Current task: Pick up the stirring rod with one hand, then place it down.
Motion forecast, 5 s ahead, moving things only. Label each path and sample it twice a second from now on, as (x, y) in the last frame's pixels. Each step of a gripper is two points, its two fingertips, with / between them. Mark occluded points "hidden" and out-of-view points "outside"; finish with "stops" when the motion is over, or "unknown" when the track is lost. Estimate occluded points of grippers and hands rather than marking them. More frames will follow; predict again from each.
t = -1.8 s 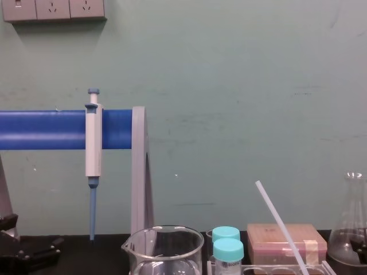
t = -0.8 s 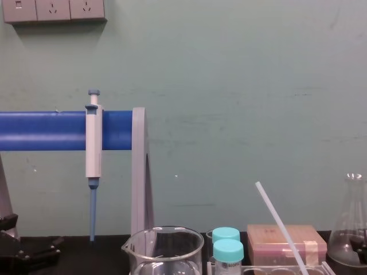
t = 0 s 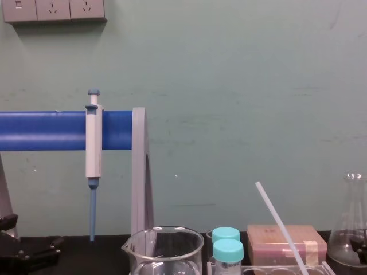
translucent white stirring rod: (294, 250) (294, 250) (294, 250) (294, 250) (294, 250) (294, 250) (294, 250) (294, 250) (294, 250) (296, 250) (297, 241)
right black gripper: (352, 242)/(366, 219) (356, 216)/(366, 194) (322, 208)/(341, 187) (289, 201)/(315, 180) (264, 199)/(293, 181) (256, 207)/(284, 192) (255, 213)/(282, 199) (255, 214)/(281, 200) (258, 211)/(278, 201) (265, 208)/(274, 203) (268, 199)/(273, 196)

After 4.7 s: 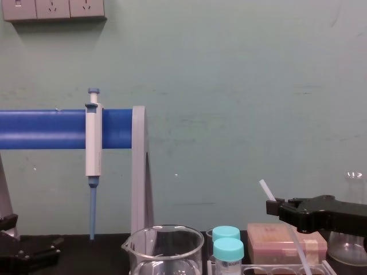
translucent white stirring rod: (298, 249) (296, 235) (294, 222) (296, 164) (307, 142) (308, 157) (308, 166) stops
right black gripper: (268, 207)/(274, 205) (267, 193)/(273, 190) (266, 178)/(272, 176) (271, 120)/(278, 117) (283, 99)/(291, 95) (286, 112)/(295, 108) (288, 120)/(297, 116) stops

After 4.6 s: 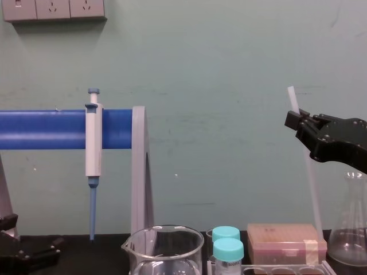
translucent white stirring rod: (308, 164) (308, 164) (308, 164) (308, 164) (303, 173) (299, 181) (295, 195) (292, 210) (292, 229) (293, 239) (293, 241)
right black gripper: (288, 119)/(296, 115) (288, 119)/(296, 115) (288, 119)/(296, 115) (288, 119)/(296, 115) (283, 127)/(291, 123) (277, 135)/(286, 131) (273, 148)/(282, 144) (270, 163)/(278, 160) (267, 182)/(275, 179) (267, 193)/(275, 190) (265, 195)/(276, 189)

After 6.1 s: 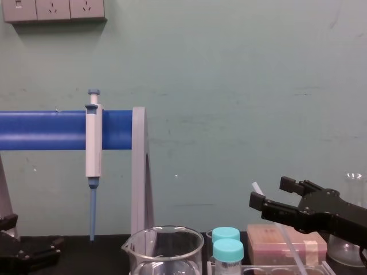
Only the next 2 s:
right black gripper: (252, 200)/(283, 183) (286, 182)/(325, 174) (309, 179)/(353, 177) (315, 199)/(360, 199) (314, 198)/(360, 198)

